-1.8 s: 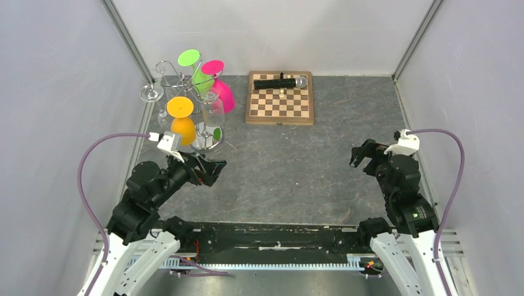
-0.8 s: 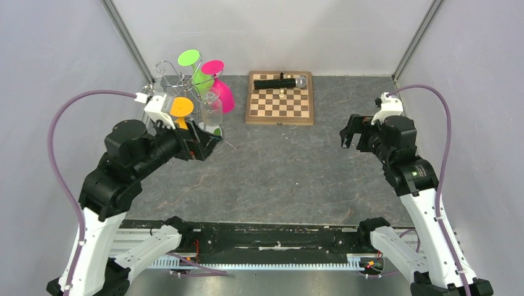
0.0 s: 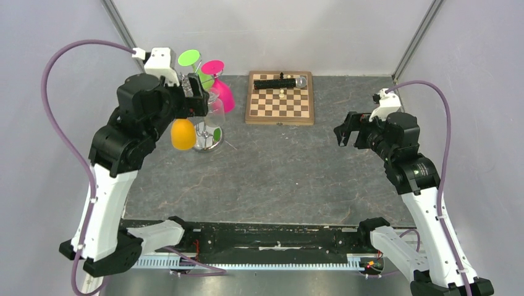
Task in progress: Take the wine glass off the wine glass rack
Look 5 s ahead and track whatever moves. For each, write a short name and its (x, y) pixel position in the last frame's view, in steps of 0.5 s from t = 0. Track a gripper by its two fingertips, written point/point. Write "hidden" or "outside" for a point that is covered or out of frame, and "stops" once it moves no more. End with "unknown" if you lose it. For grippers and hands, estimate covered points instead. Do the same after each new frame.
orange wine glass: (182, 123) (182, 123) (182, 123) (182, 123) (182, 123) (182, 123) (178, 122) (175, 124) (174, 127) (175, 128) (175, 133)
pink wine glass: (219, 87) (219, 87) (219, 87) (219, 87) (219, 87) (219, 87) (219, 89) (220, 92) (221, 96) (224, 100) (226, 104)
green wine glass: (196, 73) (196, 73) (196, 73) (196, 73) (196, 73) (196, 73) (198, 73) (200, 74) (204, 77) (208, 80) (211, 83)
clear ribbed glass: (212, 108) (212, 108) (212, 108) (212, 108) (212, 108) (212, 108) (209, 109) (206, 113) (205, 117) (206, 122) (207, 126)
robot's left gripper: (177, 94)/(206, 94) (171, 83)/(200, 79) (169, 83)/(190, 77) (177, 77)/(192, 72) (181, 76)/(189, 73) (180, 76)/(185, 75) (181, 75)/(181, 75) (182, 75)/(182, 75) (184, 78)/(184, 78) (186, 83)/(186, 83) (188, 86)/(188, 86)
robot's right gripper: (336, 129)/(362, 127) (329, 136)/(353, 134) (327, 141)/(350, 137) (325, 144)/(348, 139) stops

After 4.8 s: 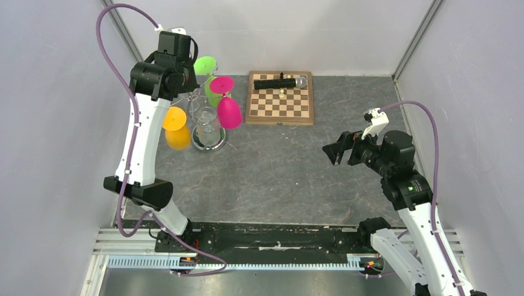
orange wine glass: (176, 128) (176, 132) (184, 130) (198, 130) (215, 132) (232, 134) (246, 135) (250, 134) (256, 131) stops
chrome wine glass rack: (196, 109) (199, 111) (208, 112) (225, 113) (246, 116) (267, 119) (278, 124) (281, 125) (285, 123) stops
pink wine glass: (227, 103) (228, 105) (237, 107) (254, 112) (274, 120) (294, 129) (305, 136) (309, 137) (315, 135) stops
green wine glass: (210, 82) (213, 84) (225, 85) (246, 87) (270, 94) (293, 101) (308, 109) (312, 110) stops
clear ribbed glass: (207, 125) (208, 127) (216, 130) (230, 134) (247, 138) (264, 143) (276, 147) (278, 148) (284, 146) stops
robot's left gripper: (188, 85)/(188, 85) (187, 86)/(187, 86) (197, 85)/(197, 85) (219, 88)/(219, 88) (244, 95)/(244, 95) (264, 96)/(264, 96) (280, 101)/(280, 101) (284, 100)/(284, 100) (292, 97)/(292, 97) stops
robot's right gripper: (324, 147)/(345, 142) (324, 147)/(345, 142) (324, 147)/(345, 142) (325, 147)/(346, 142) (337, 145)/(361, 139) (341, 149)/(366, 144) (343, 150)/(368, 145) stops

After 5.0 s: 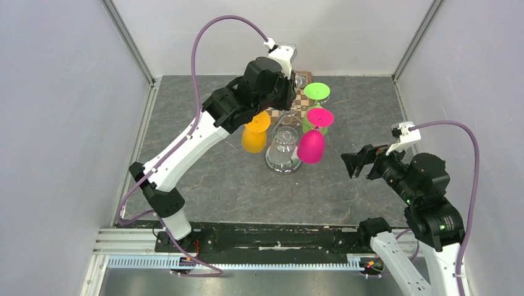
robot's left gripper: (290, 94)/(295, 95) (274, 89)/(291, 94) (251, 95)/(270, 102) (231, 133)/(248, 133) (235, 145)/(249, 140) (240, 136)/(251, 127) (240, 126)/(246, 119) (249, 125)/(250, 124) (248, 124)/(248, 124) (248, 115)/(248, 115) (248, 115)/(248, 115)
robot's right gripper: (343, 153)/(368, 148) (342, 148)/(367, 143) (341, 136)/(366, 130) (337, 130)/(362, 126) (336, 126)/(360, 120) (335, 124)/(360, 117) stops

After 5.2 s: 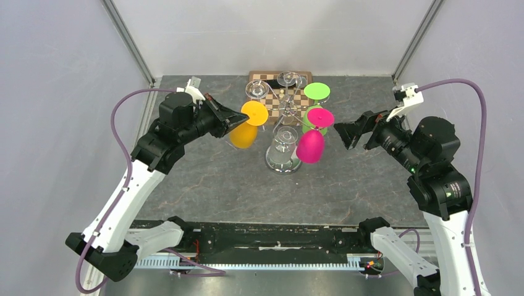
orange wine glass: (247, 125) (245, 121) (250, 119) (259, 121) (260, 129) (252, 142) (249, 167) (251, 185) (250, 186) (249, 186) (253, 190)
robot's left gripper: (247, 116)/(247, 116) (243, 112)/(243, 112) (250, 109)/(250, 109) (258, 113)/(258, 113) (258, 121)/(258, 121) (248, 135)/(248, 135) (243, 167)/(243, 167) (249, 187)/(249, 187) (249, 186)/(249, 186) (248, 189)/(248, 189) (244, 193)/(244, 193)
robot's right gripper: (336, 122)/(361, 115) (334, 121)/(359, 114) (335, 122)/(359, 115) (335, 122)/(360, 116) (336, 123)/(360, 117) (334, 124)/(357, 118) (331, 140)/(351, 133) (322, 164)/(340, 159) (308, 193)/(324, 186) (303, 211)/(318, 203) (286, 229)/(302, 218)

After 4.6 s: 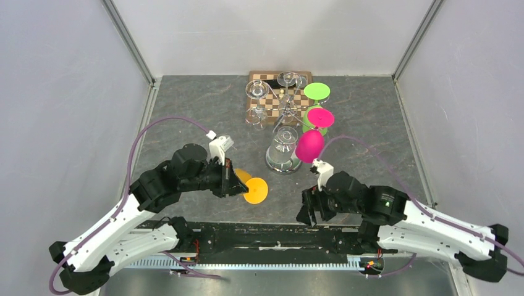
orange wine glass: (249, 186) (254, 191) (259, 197) (264, 202) (274, 205) (279, 207) (277, 207) (273, 204) (279, 202) (284, 198) (283, 195)
robot's left gripper: (247, 189)/(247, 189) (244, 198)/(244, 198) (256, 220)/(256, 220) (268, 227)/(268, 227) (278, 235)/(278, 235) (281, 238)/(281, 238) (283, 240)/(283, 240) (280, 238)/(285, 246) (272, 232)/(284, 255) (268, 217)/(280, 235) (267, 206)/(279, 217)
robot's right gripper: (297, 218)/(313, 209) (283, 226)/(300, 215) (280, 214)/(297, 207) (279, 212)/(297, 204) (278, 213)/(296, 205) (274, 217)/(288, 210) (274, 223)/(277, 222) (276, 223)/(276, 222) (283, 218)/(284, 218) (293, 210)/(294, 209) (292, 205)/(293, 204)

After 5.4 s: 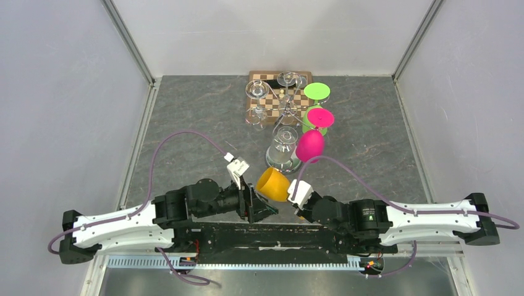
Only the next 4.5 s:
orange wine glass: (282, 192) (289, 191) (289, 193) (284, 195) (281, 195) (277, 195) (262, 188) (237, 172) (214, 153) (195, 143)
robot's left gripper: (269, 201)/(277, 209) (257, 195)/(264, 198) (253, 193)/(261, 191) (255, 195)/(260, 192) (258, 196)/(259, 195) (259, 196)/(259, 196) (244, 190)/(244, 190) (217, 177)/(217, 177) (197, 153)/(197, 153) (180, 142)/(180, 142)
robot's right gripper: (293, 199)/(294, 198) (300, 195)/(301, 194) (298, 195)/(299, 194) (293, 196)/(293, 194) (290, 195)/(291, 194) (290, 197)/(291, 190) (296, 196)/(304, 177) (297, 189)/(315, 164) (288, 190)/(307, 165) (289, 177)/(310, 157)

